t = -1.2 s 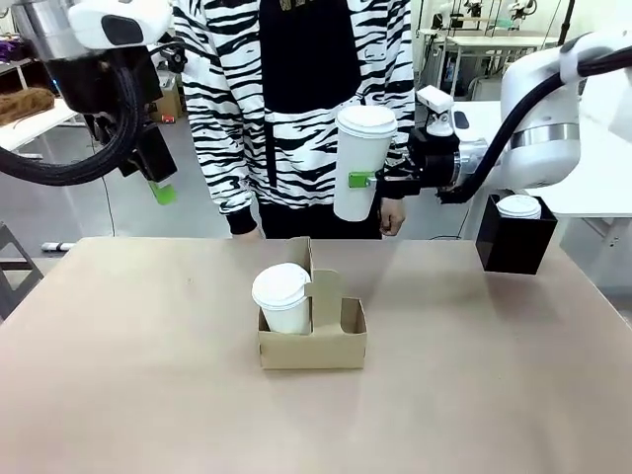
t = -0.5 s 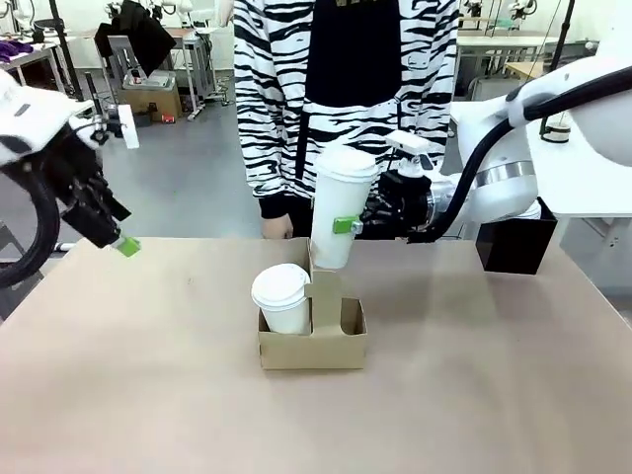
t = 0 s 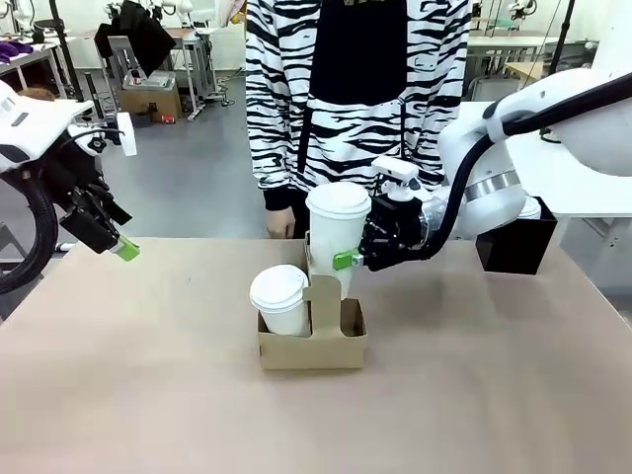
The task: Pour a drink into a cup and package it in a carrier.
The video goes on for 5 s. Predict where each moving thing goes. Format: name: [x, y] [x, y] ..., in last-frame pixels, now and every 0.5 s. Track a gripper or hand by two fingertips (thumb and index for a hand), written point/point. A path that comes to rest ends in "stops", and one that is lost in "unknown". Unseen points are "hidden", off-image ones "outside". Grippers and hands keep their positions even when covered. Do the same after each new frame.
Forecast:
white lidded paper cup: [336, 240] [336, 263] [342, 279] [340, 290] [339, 302] [338, 307] stops
hand on the left: [290, 237]/[282, 245] [289, 237]/[281, 244] [290, 237]/[282, 245] [288, 237]/[280, 244] [288, 238]/[280, 245] [288, 238]/[280, 246] [286, 239]/[278, 247] [289, 238]/[281, 247] [288, 237]/[281, 246] [298, 237]/[288, 252] [308, 237]/[294, 258]
hand on the right: [421, 228]/[424, 237] [418, 228]/[421, 237] [411, 229]/[414, 237] [406, 230]/[410, 237] [404, 231]/[408, 238] [404, 233]/[409, 239] [404, 234]/[409, 239] [400, 233]/[406, 238] [399, 232]/[404, 237] [403, 232]/[407, 237] [406, 232]/[410, 236]
robot's right gripper: [309, 239]/[335, 259] [308, 265]/[334, 286] [315, 281]/[341, 302] [315, 292]/[339, 315] [317, 296]/[346, 323] [340, 297]/[366, 324] [385, 286]/[403, 311] [462, 282]/[452, 294] [501, 277]/[469, 281] stops

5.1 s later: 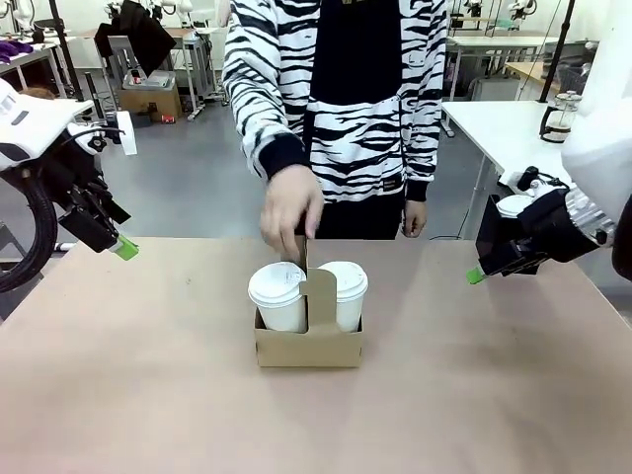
white lidded paper cup: [339, 307] [342, 302] [354, 241] [415, 163] [473, 126] [516, 129] [550, 126] [564, 124] stops
white lidded paper cup: [282, 309] [283, 305] [308, 242] [398, 167] [483, 132] [552, 130] hidden hidden hidden hidden hidden
brown cardboard cup carrier: [308, 315] [311, 310] [328, 248] [405, 170] [475, 135] [531, 133] [563, 128] [576, 127] stops
hand on the left: [310, 237]/[295, 260] [316, 256]/[304, 267] [347, 190]/[335, 196] [424, 122]/[414, 128] [493, 92]/[485, 98] [546, 97]/[552, 98] [578, 88]/[584, 91] [587, 96]/[596, 95] [556, 114]/[565, 112] [492, 153]/[499, 154] [439, 184]/[446, 188]
hand on the right: [407, 232]/[411, 236] [387, 202]/[390, 207] [373, 185]/[373, 191] outside outside outside outside outside outside outside outside

